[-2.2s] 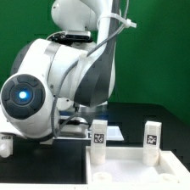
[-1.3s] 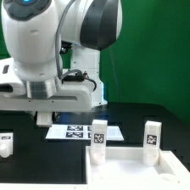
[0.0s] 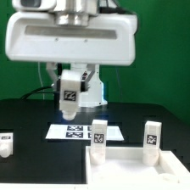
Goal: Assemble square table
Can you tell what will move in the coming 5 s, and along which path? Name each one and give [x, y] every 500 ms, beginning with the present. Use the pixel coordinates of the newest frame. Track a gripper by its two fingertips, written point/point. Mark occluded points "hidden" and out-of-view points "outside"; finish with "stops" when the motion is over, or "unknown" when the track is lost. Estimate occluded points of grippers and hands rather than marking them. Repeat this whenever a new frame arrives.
white tagged table leg: [70, 94] [107, 109] [134, 121] [155, 130] [162, 139] [168, 149] [172, 155] [171, 158] [171, 158] [170, 158] [169, 158]
gripper: [71, 89]/[88, 89] [116, 111]/[132, 111] [134, 116]/[151, 116] [147, 126]/[164, 126] [155, 131]/[172, 131] [160, 145]/[176, 145] [163, 151]/[180, 151] [163, 154]/[180, 154] [158, 148]/outside [152, 150]/outside [158, 150]/[180, 150]

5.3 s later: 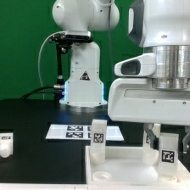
gripper: [160, 149]/[178, 151] [161, 149]/[175, 154] [161, 150]/[171, 156] [158, 147]/[175, 159] [157, 148]/[175, 160] [155, 151]/outside [154, 152]/outside [162, 151]/[186, 151] [167, 148]/[181, 151] [166, 149]/[174, 154] [163, 148]/outside

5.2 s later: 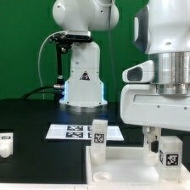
gripper: [159, 152]/outside [158, 153]/outside [167, 156]/outside [164, 156]/[179, 160] [167, 155]/[174, 161] [158, 148]/outside [155, 155]/outside [166, 156]/[185, 158] [167, 156]/[181, 160] [171, 157]/[177, 162] [153, 153]/[186, 160]

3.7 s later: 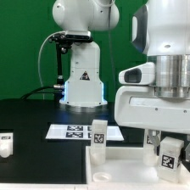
gripper: [165, 156]/[182, 159] [170, 156]/[178, 162] [168, 154]/[181, 165] [152, 154]/[187, 160] [157, 155]/outside [164, 154]/outside [170, 152]/[183, 157] [172, 153]/[177, 159] [160, 153]/[188, 160] [151, 159]/outside [155, 159]/[185, 161]

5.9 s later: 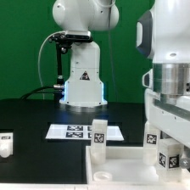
gripper: [174, 159]/[182, 164] [182, 161]/[182, 168] [182, 160]/[183, 169] [172, 132]/[174, 143] [171, 133]/[174, 145] [122, 115]/[128, 121] [114, 114]/[117, 122] [92, 115]/[73, 123] [75, 116]/[51, 124] [57, 118]/[30, 126] [28, 127]/outside

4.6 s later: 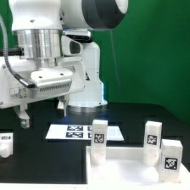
white tagged table leg: [6, 145] [6, 145] [6, 145] [6, 145] [7, 145] [15, 141] [33, 134] [35, 136] [38, 139] [33, 134] [28, 133]
gripper: [57, 119]/[30, 126] [26, 130]/outside [28, 131]/[0, 141] [20, 138]/outside [20, 143]/outside [23, 142]/[12, 147] [39, 134]/[33, 140] [45, 136]/[48, 142] [41, 136]/[48, 141] [29, 133]/[41, 136] [23, 132]/[35, 134]

